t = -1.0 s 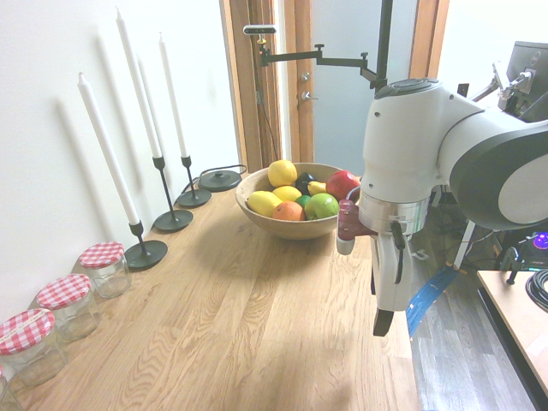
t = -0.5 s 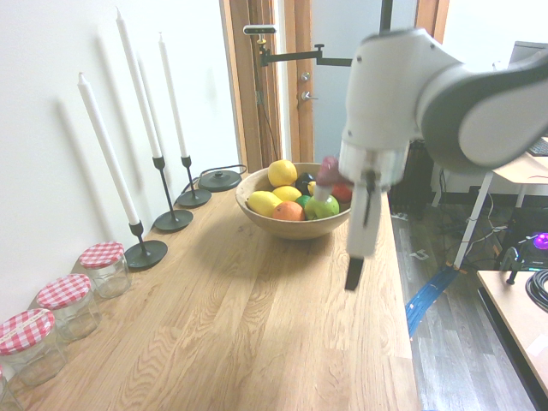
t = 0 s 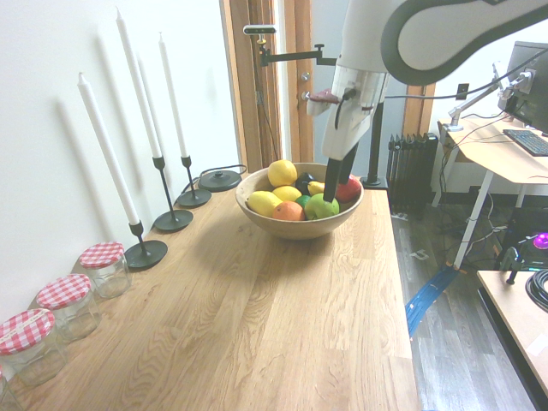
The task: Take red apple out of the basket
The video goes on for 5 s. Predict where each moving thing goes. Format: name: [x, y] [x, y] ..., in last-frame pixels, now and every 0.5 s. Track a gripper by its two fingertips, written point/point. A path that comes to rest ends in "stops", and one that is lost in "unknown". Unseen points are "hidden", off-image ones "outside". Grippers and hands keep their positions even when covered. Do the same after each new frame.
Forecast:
red apple: [342, 187] [342, 187] [342, 187] [343, 188] [342, 190] [342, 191] [331, 155] [299, 185] [283, 223] [272, 258] [262, 293]
gripper: [341, 178]/[328, 192] [345, 152]/[327, 160] [356, 161]/[337, 169] [353, 171]/[334, 179] [347, 188]/[328, 197] [347, 188]/[327, 197] [333, 154]/[319, 161] [299, 171]/[292, 187] [260, 239]/[251, 263] [261, 268]/[252, 292] [261, 276]/[252, 301]

